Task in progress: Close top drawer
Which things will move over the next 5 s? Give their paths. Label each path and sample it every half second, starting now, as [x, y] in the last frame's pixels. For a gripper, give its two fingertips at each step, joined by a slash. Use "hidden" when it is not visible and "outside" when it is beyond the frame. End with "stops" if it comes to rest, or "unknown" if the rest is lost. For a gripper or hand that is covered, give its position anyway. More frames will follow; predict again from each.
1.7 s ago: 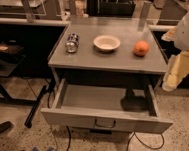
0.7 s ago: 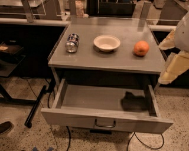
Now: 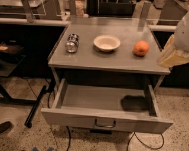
robot gripper with yellow fingers: [159, 64]/[158, 61] [162, 57]/[160, 54] [166, 61]/[164, 58] [170, 71]/[169, 67] [175, 80]/[174, 77] [171, 99]/[170, 95] [166, 113]/[164, 109] [162, 120]/[161, 117] [158, 130]/[157, 126] [155, 139]/[154, 136] [150, 137]/[149, 134]

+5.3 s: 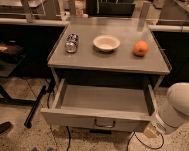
grey top drawer: [106, 105] [106, 105] [106, 104] [106, 104] [106, 104] [106, 99] [106, 98] [106, 98] [106, 98] [106, 97] [106, 96]
robot gripper with yellow fingers: [146, 135]/[145, 132] [142, 132]/[141, 128] [142, 132]/[141, 128] [141, 134]/[142, 127] [137, 140]/[145, 122] [136, 145]/[150, 114] [136, 143]/[150, 114] [139, 137]/[146, 122] [142, 131]/[142, 128] [140, 122]/[140, 119] [139, 114]/[138, 110]

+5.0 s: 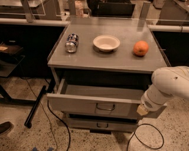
grey top drawer: [106, 96] [106, 95] [106, 94] [106, 91] stops
robot gripper with yellow fingers: [139, 114]/[138, 110] [139, 114]/[139, 110] [139, 114]/[139, 110] [133, 121]/[145, 101] [131, 123]/[146, 99] [133, 120]/[144, 102] [138, 114]/[140, 109] [139, 113]/[139, 110] [139, 113]/[139, 110] [139, 107]/[139, 104] [138, 101]/[137, 98]

